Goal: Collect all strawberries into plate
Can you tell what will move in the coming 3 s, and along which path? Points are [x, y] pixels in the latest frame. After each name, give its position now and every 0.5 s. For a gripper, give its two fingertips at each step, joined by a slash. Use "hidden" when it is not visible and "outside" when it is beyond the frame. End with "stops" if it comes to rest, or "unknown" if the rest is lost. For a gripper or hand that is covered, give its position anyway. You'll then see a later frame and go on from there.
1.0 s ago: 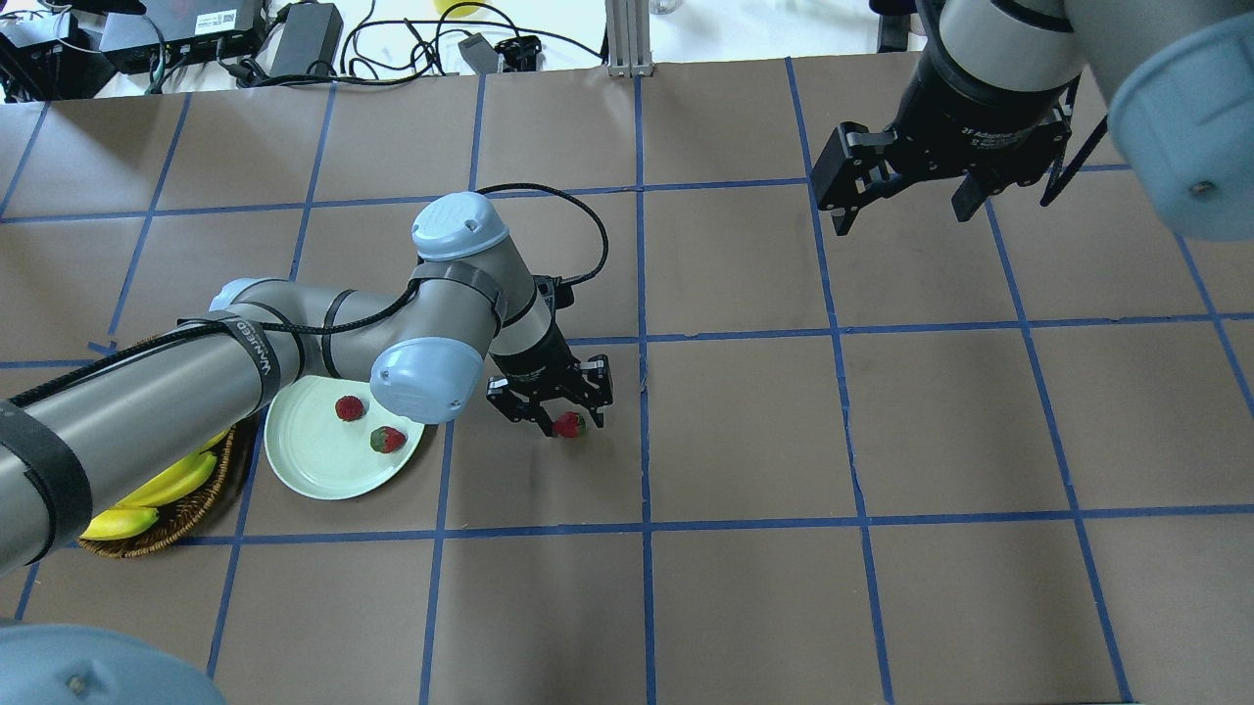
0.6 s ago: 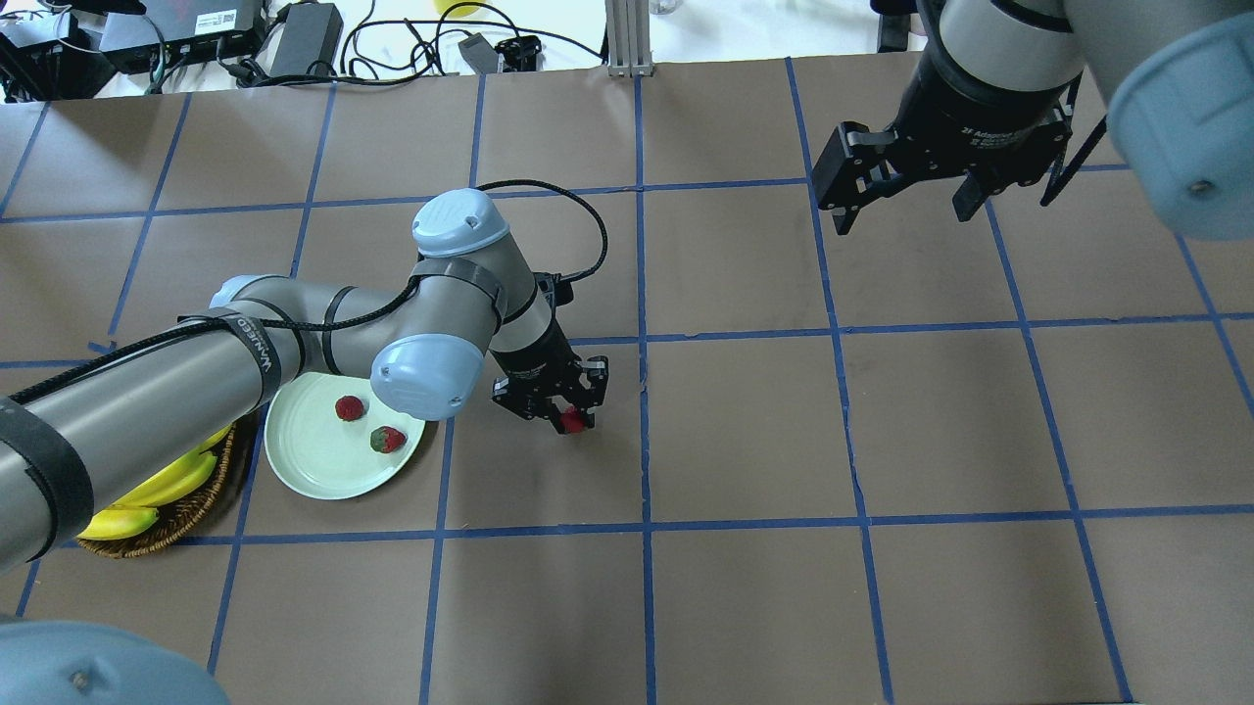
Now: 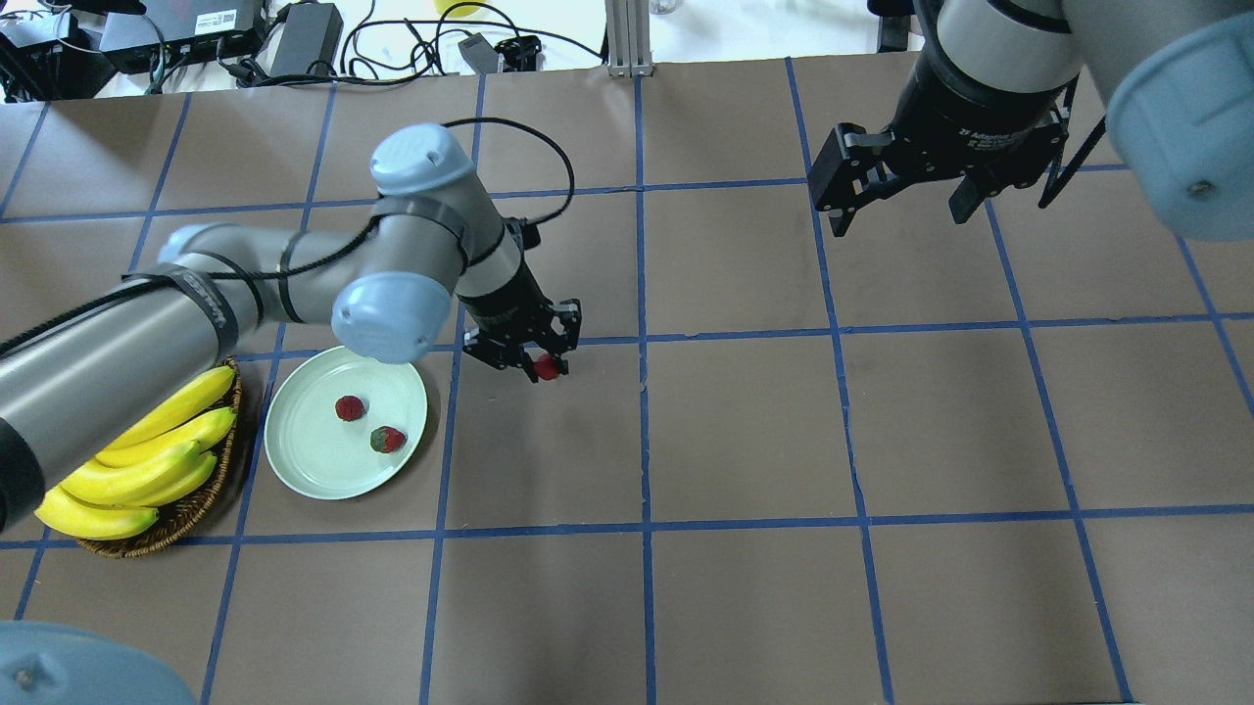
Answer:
red strawberry: [547, 366] [453, 383] [359, 400] [352, 421] [366, 441] stops
robot's left gripper: [520, 363]/[546, 355] [379, 331]/[407, 326] [331, 402]/[359, 399] [314, 409]/[369, 404] [257, 298]/[339, 291] [191, 223]/[290, 218] [199, 220]/[303, 212]

